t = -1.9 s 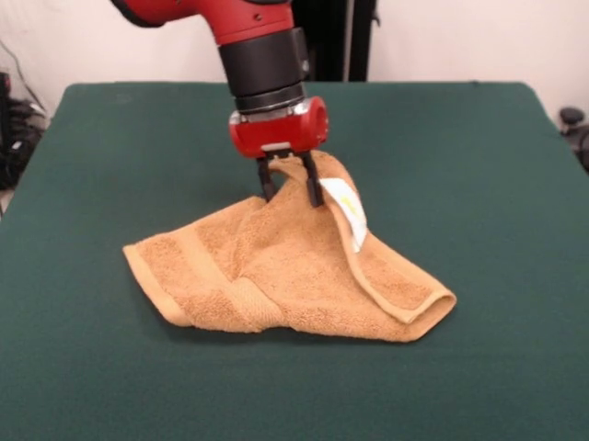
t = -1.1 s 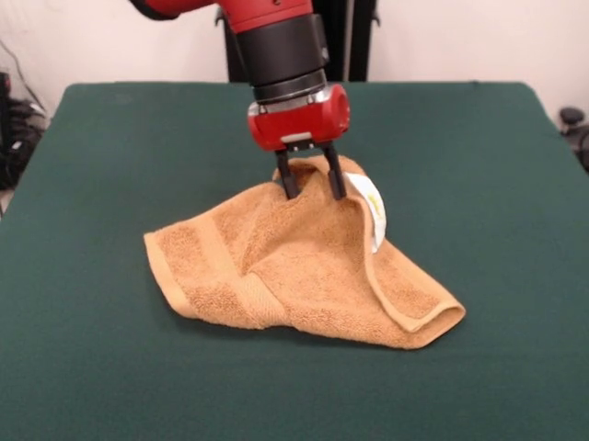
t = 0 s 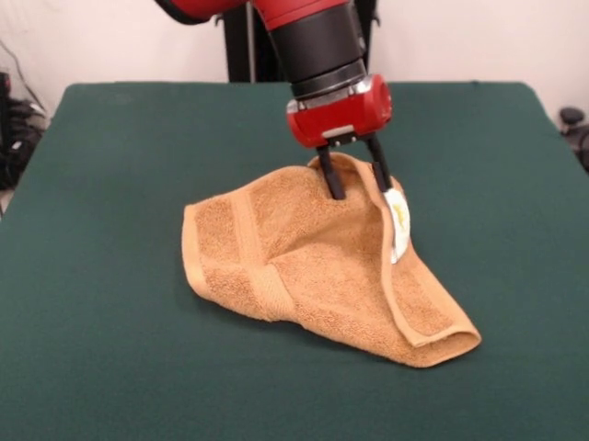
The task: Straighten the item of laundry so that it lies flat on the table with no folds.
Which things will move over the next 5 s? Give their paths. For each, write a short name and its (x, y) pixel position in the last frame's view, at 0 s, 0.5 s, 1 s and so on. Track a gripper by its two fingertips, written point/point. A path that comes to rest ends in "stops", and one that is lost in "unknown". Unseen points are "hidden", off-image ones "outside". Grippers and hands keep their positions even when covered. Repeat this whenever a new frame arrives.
gripper: (388, 184)/(354, 192) (393, 183)/(359, 190) (404, 178)/(370, 186) (434, 157)/(399, 167) (462, 145)/(427, 157) (452, 165)/(417, 176) (452, 181)/(418, 190) (451, 182)/(419, 192) (439, 182)/(407, 191) (424, 145)/(389, 156) (384, 136)/(350, 146)

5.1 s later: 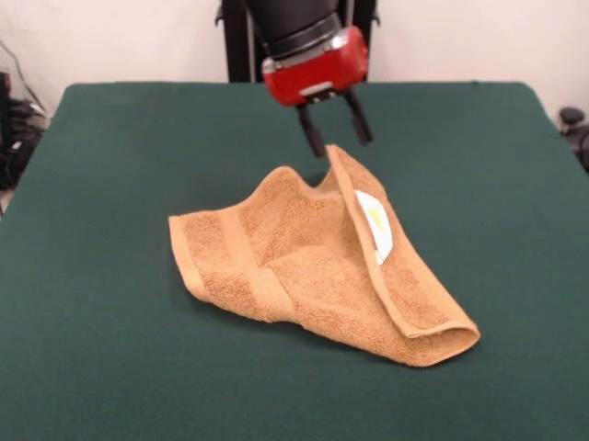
gripper: (371, 136)/(338, 146) (314, 152)/(283, 160) (347, 177)/(315, 185) (365, 189)/(333, 197) (365, 190)/(333, 198) (346, 191)/(315, 198) (318, 193)/(288, 200) (300, 197)/(300, 197) (268, 202)/(268, 202) (200, 206)/(200, 206) (138, 193)/(138, 193)

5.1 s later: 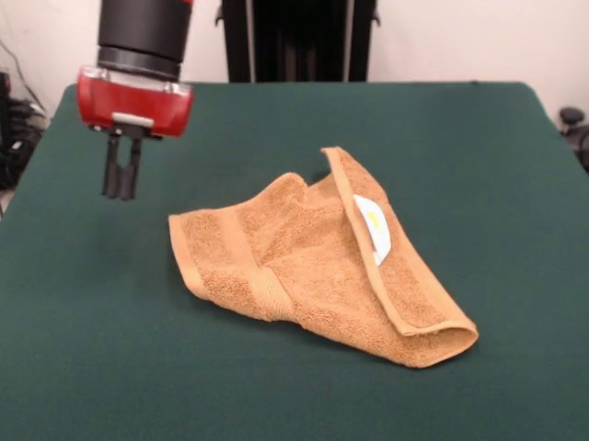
gripper: (124, 192)/(124, 192) (58, 207)/(58, 207) (94, 222)/(94, 222) (158, 230)/(158, 230) (179, 225)/(177, 225) (205, 228)/(177, 229) (215, 232)/(192, 237) (261, 219)/(238, 228) (278, 210)/(277, 211) (278, 206)/(278, 206) (264, 179)/(264, 179)

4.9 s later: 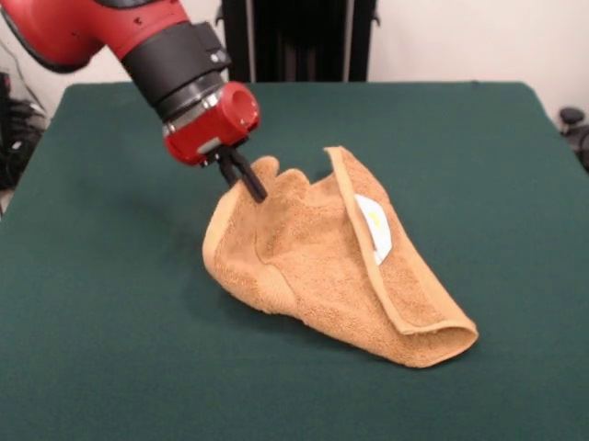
orange towel: (331, 260) (319, 232) (272, 210) (259, 204) (255, 218) stops
gripper: (267, 195)/(267, 195) (238, 133)/(238, 133) (199, 108)/(198, 108) (186, 106)/(186, 106) (194, 103)/(165, 109) (192, 104)/(163, 110) (189, 117)/(159, 123) (212, 150)/(176, 154) (190, 158)/(157, 159) (197, 176)/(169, 178) (254, 175)/(227, 180)

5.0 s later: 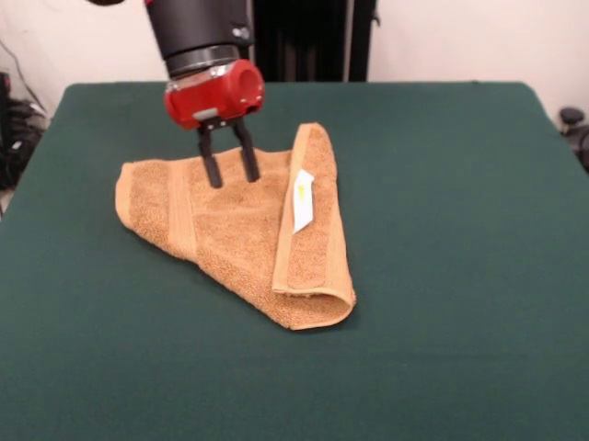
gripper: (254, 175)/(227, 180) (290, 157)/(264, 164) (300, 155)/(276, 163) (330, 161)/(307, 169) (343, 166)/(321, 174) (344, 174)/(321, 182) (344, 176)/(321, 184) (341, 174)/(318, 182) (320, 164)/(296, 171) (277, 188)/(255, 195) (272, 208)/(251, 214)

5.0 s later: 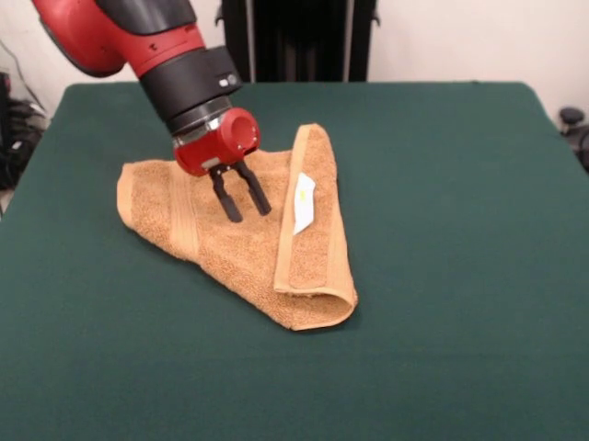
gripper: (272, 208)/(251, 214) (276, 209)/(254, 216) (290, 213)/(266, 220) (293, 210)/(268, 218) (294, 211)/(269, 219) (297, 210)/(272, 218) (306, 203)/(281, 212) (330, 188)/(305, 198) (346, 180)/(320, 191) (352, 179)/(326, 191) (353, 179)/(327, 190)

